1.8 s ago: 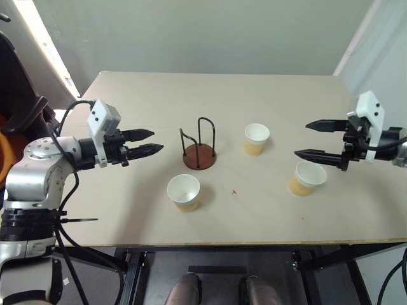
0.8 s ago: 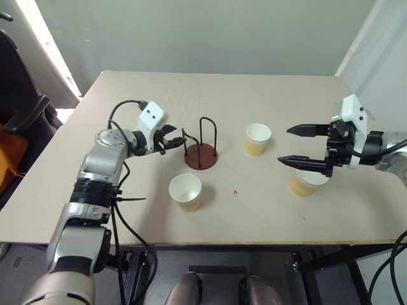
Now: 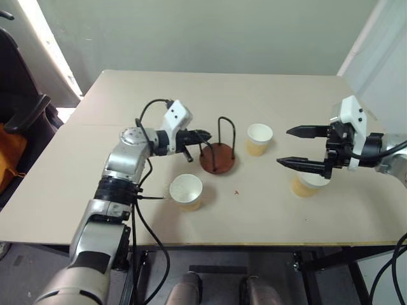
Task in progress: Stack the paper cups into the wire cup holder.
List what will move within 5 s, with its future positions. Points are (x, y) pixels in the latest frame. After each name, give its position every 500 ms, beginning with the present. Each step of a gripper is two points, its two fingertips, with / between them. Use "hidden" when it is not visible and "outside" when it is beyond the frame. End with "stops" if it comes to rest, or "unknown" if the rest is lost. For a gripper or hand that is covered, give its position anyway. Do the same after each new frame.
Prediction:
wire cup holder with wooden base: (217, 149) (236, 177) (243, 189) stops
paper cup: (308, 178) (308, 178) (308, 178) (308, 178) (308, 178) (304, 158) (284, 145) (254, 151) (245, 177) (243, 184) (243, 184)
left gripper: (211, 134)/(212, 137) (234, 159)/(235, 162) (242, 165)/(246, 178) (228, 153)/(233, 177) (203, 150)/(207, 183) (198, 151)/(204, 184) (192, 153)/(199, 185) (187, 154)/(195, 185) (187, 154)/(195, 185) (189, 136)/(202, 163) (193, 135)/(207, 161)
right gripper: (286, 132)/(276, 160) (288, 153)/(281, 182) (290, 161)/(283, 190) (301, 165)/(294, 192) (310, 169)/(302, 194) (305, 159)/(301, 172) (286, 152)/(285, 158) (258, 160)/(258, 166) (250, 164)/(259, 180) (253, 126)/(257, 153) (253, 133)/(253, 149)

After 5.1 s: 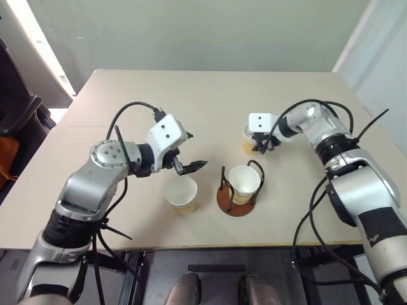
paper cup: (243, 184) (243, 184) (243, 184) (243, 184) (243, 184) (243, 184) (243, 184) (243, 184) (246, 183) (250, 184) (252, 185)
paper cup: (256, 139) (255, 118) (244, 150) (246, 157) (244, 168) (242, 176) (241, 177) (242, 178) (247, 178) (251, 180) (253, 181)
paper cup: (184, 193) (184, 193) (184, 193) (184, 193) (184, 193) (184, 193) (184, 193) (182, 192) (195, 159) (244, 137) (256, 150)
left gripper: (193, 136)/(208, 161) (196, 133)/(209, 160) (196, 148)/(203, 180) (196, 151)/(203, 183) (196, 152)/(203, 184) (183, 160)/(186, 192) (187, 181)/(178, 214) (185, 196)/(179, 209) (192, 164)/(195, 174) (238, 140)/(242, 154) (250, 152)/(251, 166)
right gripper: (252, 137)/(252, 150) (260, 119)/(254, 129) (253, 153)/(250, 166) (252, 163)/(250, 173) (242, 163)/(260, 187) (237, 138)/(252, 172) (243, 144)/(245, 177) (258, 148)/(253, 181) (297, 148)/(289, 180) (315, 146)/(304, 178) (320, 150)/(307, 182)

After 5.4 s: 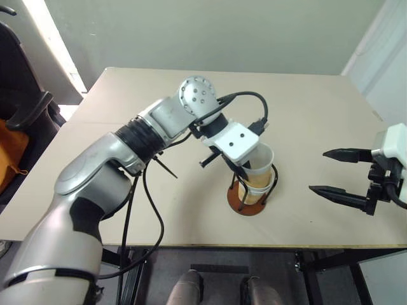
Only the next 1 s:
paper cup: (257, 165) (254, 177) (252, 177)
left gripper: (251, 168)/(249, 180) (253, 159)/(235, 182) (175, 165)/(175, 191)
right gripper: (322, 154)/(308, 187) (318, 148)/(305, 180) (316, 148)/(307, 174)

